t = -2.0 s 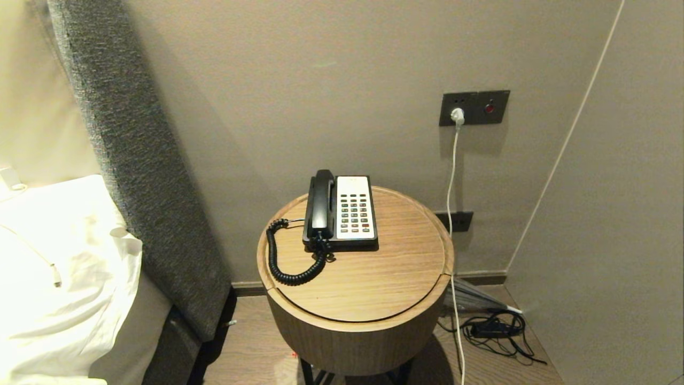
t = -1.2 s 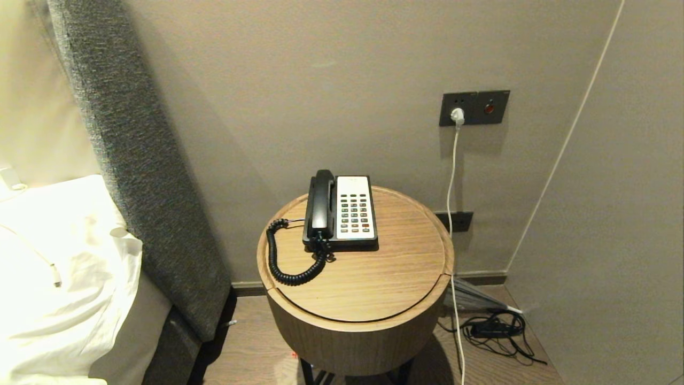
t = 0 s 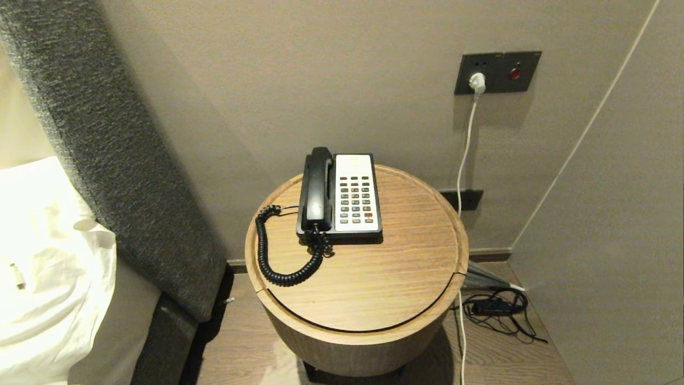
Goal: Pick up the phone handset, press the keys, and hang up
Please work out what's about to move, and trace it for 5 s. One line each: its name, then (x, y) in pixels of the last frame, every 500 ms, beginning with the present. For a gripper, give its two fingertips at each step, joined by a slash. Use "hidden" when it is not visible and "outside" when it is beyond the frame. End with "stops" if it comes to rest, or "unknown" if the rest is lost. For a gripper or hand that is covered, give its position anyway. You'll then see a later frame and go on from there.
black phone handset: (317, 188) (313, 177) (309, 166) stops
phone base with white keypad: (340, 199) (339, 189) (338, 179) stops
robot's left gripper: outside outside outside outside outside outside outside (200, 128)/(203, 128) (248, 124)/(251, 124) (259, 124)/(274, 124) (257, 131)/(315, 131)

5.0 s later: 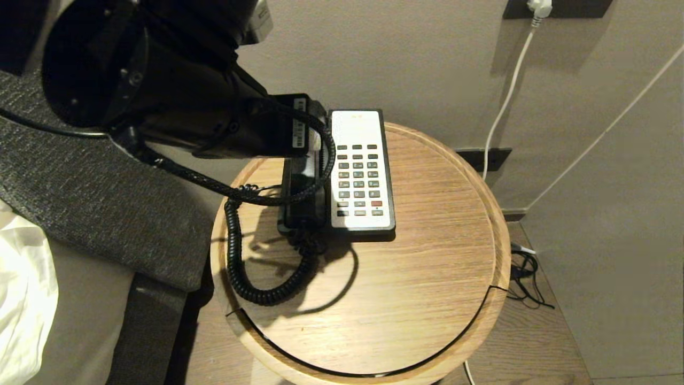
black phone handset: (308, 163) (308, 163) (308, 163) (308, 163) (308, 163) (308, 163) (306, 163) (305, 159) (301, 157) (283, 156) (233, 147)
robot's left gripper: (257, 131)/(315, 131) (266, 150)/(337, 150) (263, 148)/(336, 150) (267, 141)/(341, 142) (261, 142)/(334, 145) (265, 141)/(336, 145) (277, 143)/(326, 147) (287, 144)/(315, 146) (283, 141)/(312, 143) (264, 135)/(295, 137) (231, 123)/(265, 125)

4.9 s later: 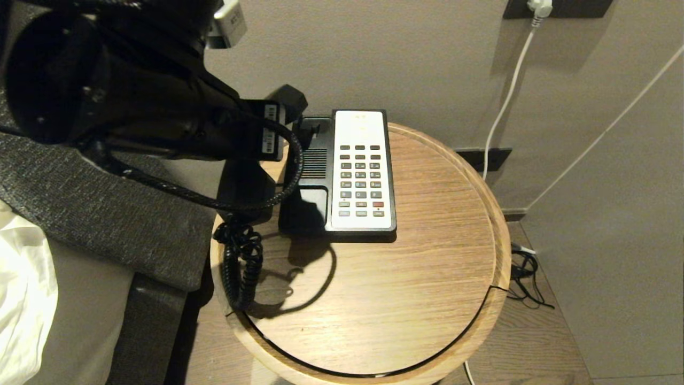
black phone handset: (263, 154) (150, 128) (37, 102) (17, 10) hidden (6, 6) (11, 15) (23, 22) (29, 27) (32, 31) (31, 36)
robot's left gripper: (242, 128)/(275, 130) (168, 96)/(207, 93) (31, 59)/(58, 28) outside outside outside outside outside outside outside outside
robot's right gripper: outside outside outside outside outside outside outside (642, 214)/(642, 215) (472, 150)/(474, 151) (400, 135)/(402, 136) (373, 156)/(375, 157)

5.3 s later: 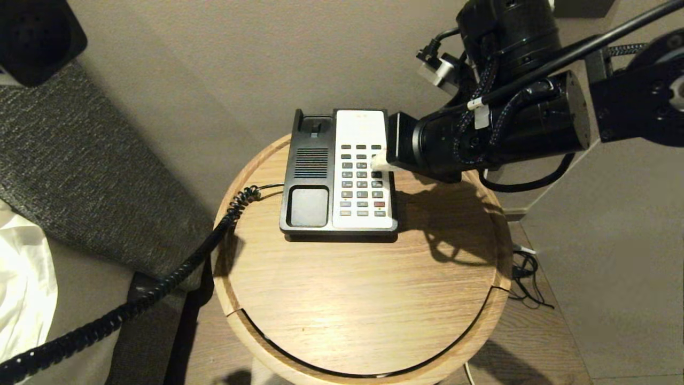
black phone handset: (30, 41) (28, 43) (26, 46) (24, 49) (24, 64) (22, 72) (23, 74) (24, 77) stops
robot's right gripper: (370, 162)/(371, 163) (368, 168)/(369, 168) (369, 168)/(370, 168) (376, 155)/(377, 155) (374, 170)/(376, 170) (365, 176)/(366, 177) (364, 175)/(366, 175) (370, 173)/(371, 174) (373, 180)/(375, 181) (376, 175)/(378, 175) (387, 183)/(388, 183)

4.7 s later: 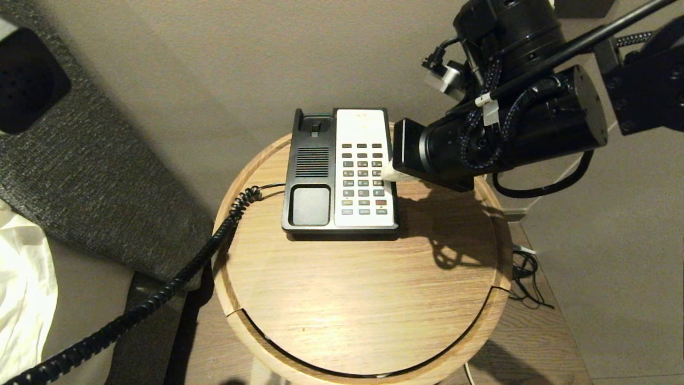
black phone handset: (26, 80) (25, 83) (25, 93) (26, 99) (26, 103) (27, 103) (37, 144) (217, 156) (271, 188) (290, 177) (296, 170)
robot's left gripper: outside outside outside outside outside outside (29, 161)/(36, 140) (210, 120)/(250, 112) (252, 155)/(290, 158) (265, 145)/(301, 148) (270, 144)/(303, 148)
robot's right gripper: (381, 174)/(382, 174) (385, 187)/(386, 187) (376, 199)/(377, 199) (379, 206)/(380, 207) (376, 210)/(378, 210) (386, 195)/(388, 195) (480, 145)/(482, 146) outside outside stops

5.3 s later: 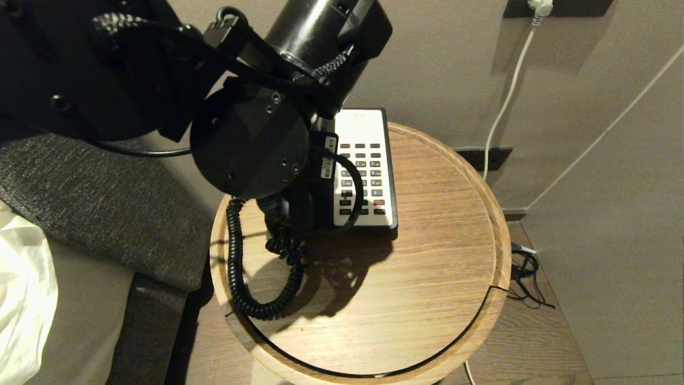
black phone handset: (299, 166) (301, 164) (300, 164) (304, 164) (308, 165) (309, 163) (310, 161) stops
robot's left gripper: (271, 141)/(303, 145) (276, 137)/(308, 141) (274, 137)/(304, 141) (280, 137)/(310, 141) (286, 139)/(315, 144) (285, 139)/(313, 144) (273, 131)/(326, 139) (263, 122)/(330, 130) (241, 112)/(319, 119) (247, 124)/(250, 124) (138, 84)/(142, 83)

